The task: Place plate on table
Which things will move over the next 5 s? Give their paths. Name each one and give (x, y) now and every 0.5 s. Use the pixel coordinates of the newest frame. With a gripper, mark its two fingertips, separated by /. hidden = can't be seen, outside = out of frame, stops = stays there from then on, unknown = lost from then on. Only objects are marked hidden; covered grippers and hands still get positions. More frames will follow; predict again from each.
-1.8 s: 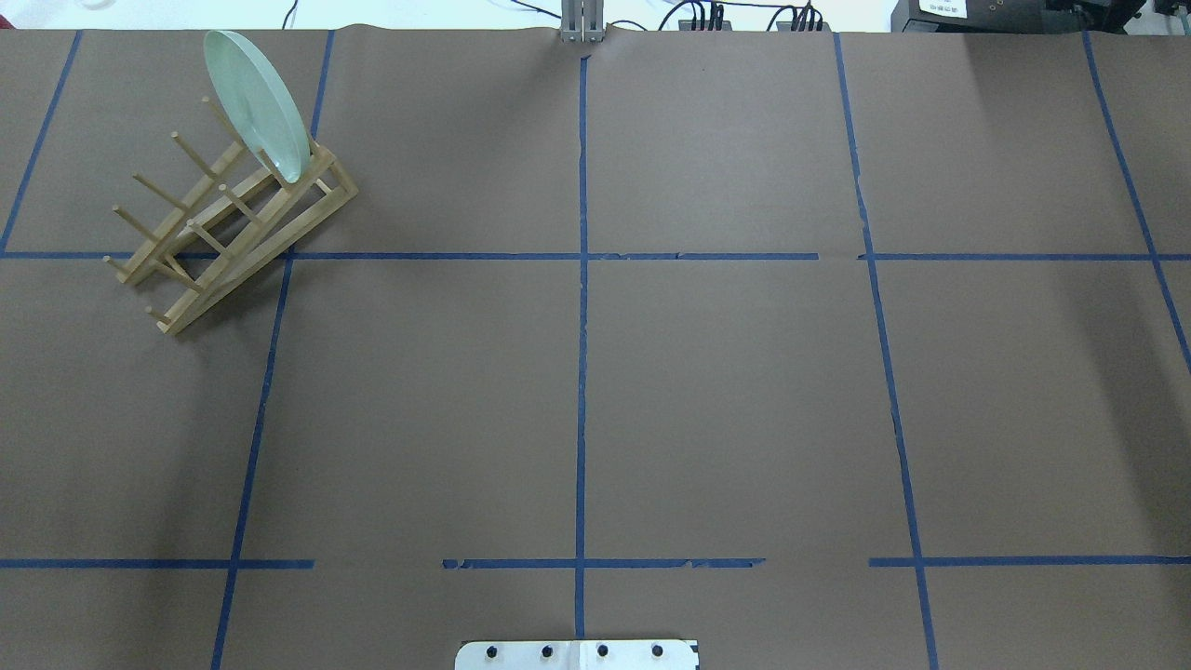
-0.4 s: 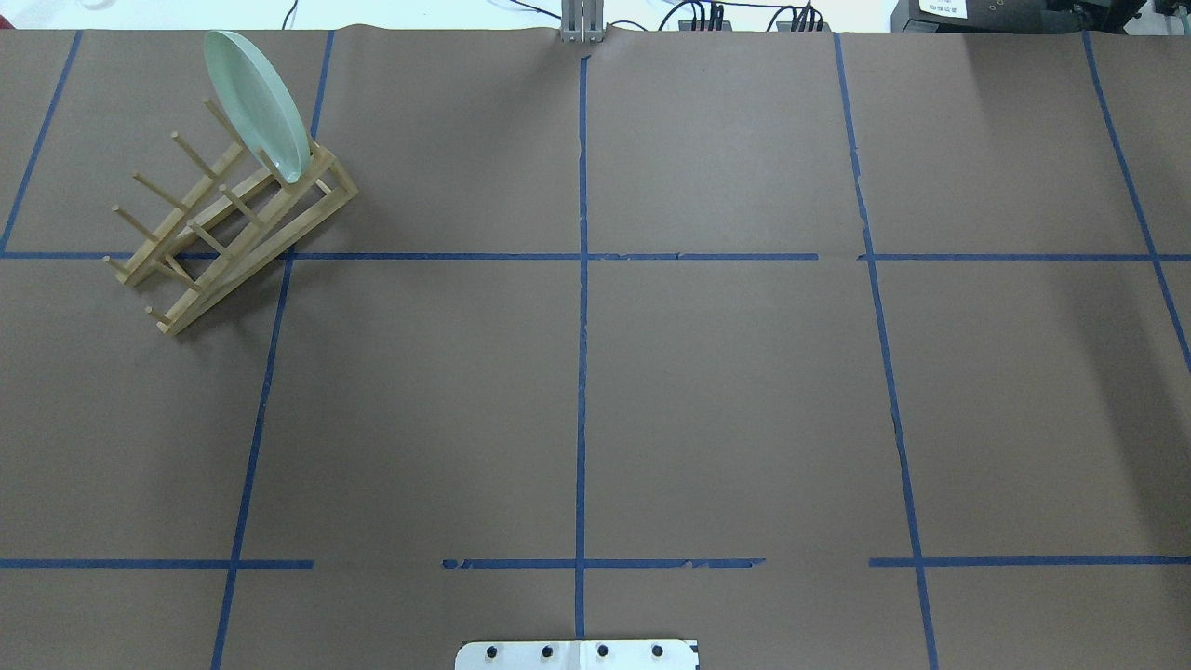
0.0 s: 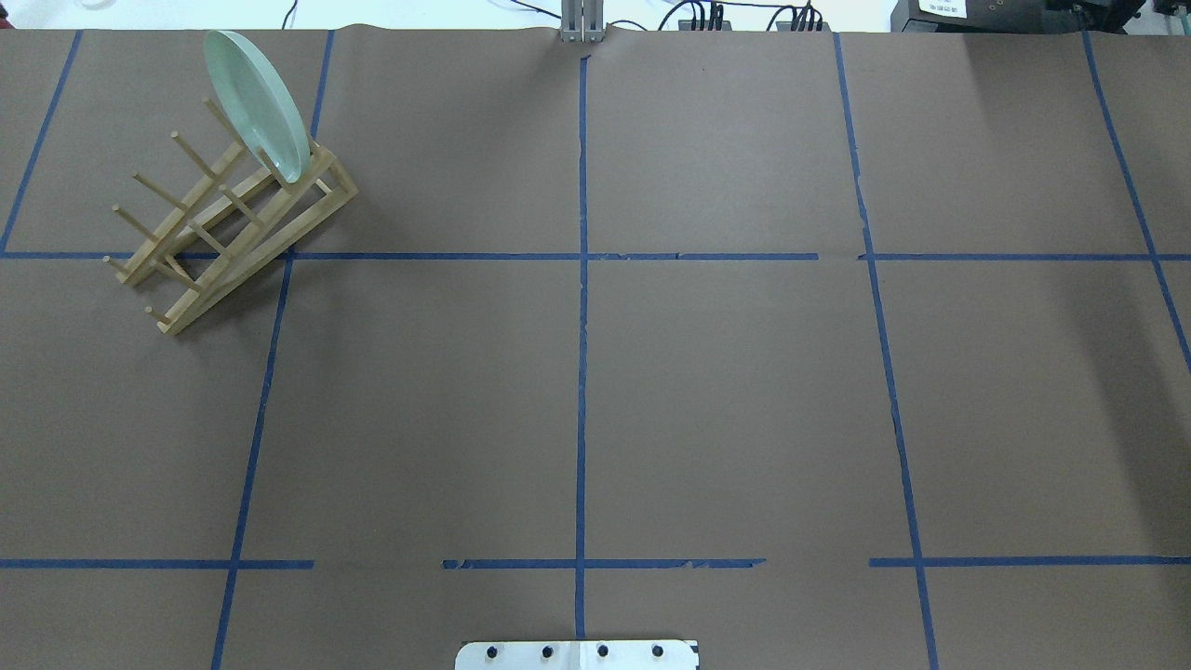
pale green plate: (257, 106) (257, 106) (257, 106) (257, 106) (257, 106) (259, 105) (243, 99) (215, 80) (187, 54) (245, 88) (373, 169)
wooden dish rack: (233, 223) (233, 223) (233, 223) (233, 223) (233, 223) (235, 222) (225, 210) (214, 200) stops
robot's left gripper: (5, 9)/outside (104, 11)/outside (180, 26)/outside (226, 44)/outside (239, 61)/(279, 8) (256, 58)/(269, 41) (247, 54)/(249, 50) (193, 6)/(196, 1) outside (268, 10)/(272, 5) (461, 129)/(466, 127)

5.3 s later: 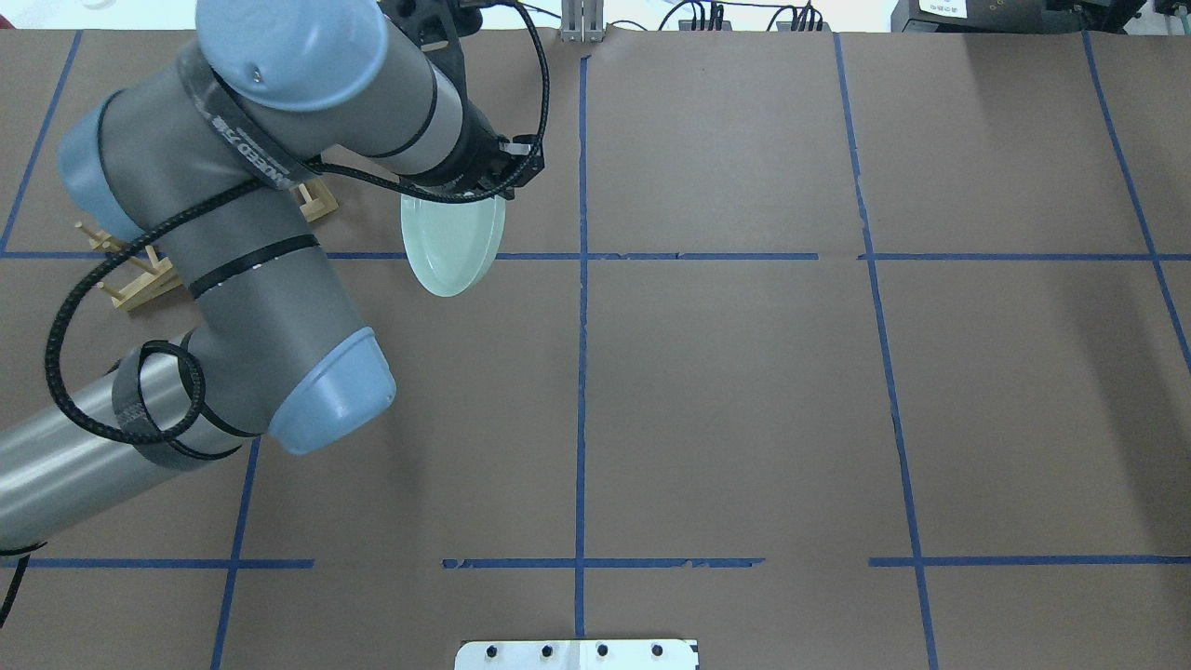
pale green plate: (454, 222) (465, 238) (442, 291) (426, 302) (443, 315) stops
robot's left gripper: (506, 191)/(511, 190) (520, 224)/(525, 225) (498, 306)/(503, 308) (477, 335)/(482, 338) (478, 320)/(492, 332) (466, 292)/(520, 337) (450, 254)/(518, 299) (329, 138)/(399, 188) (35, 91)/(101, 143) outside outside

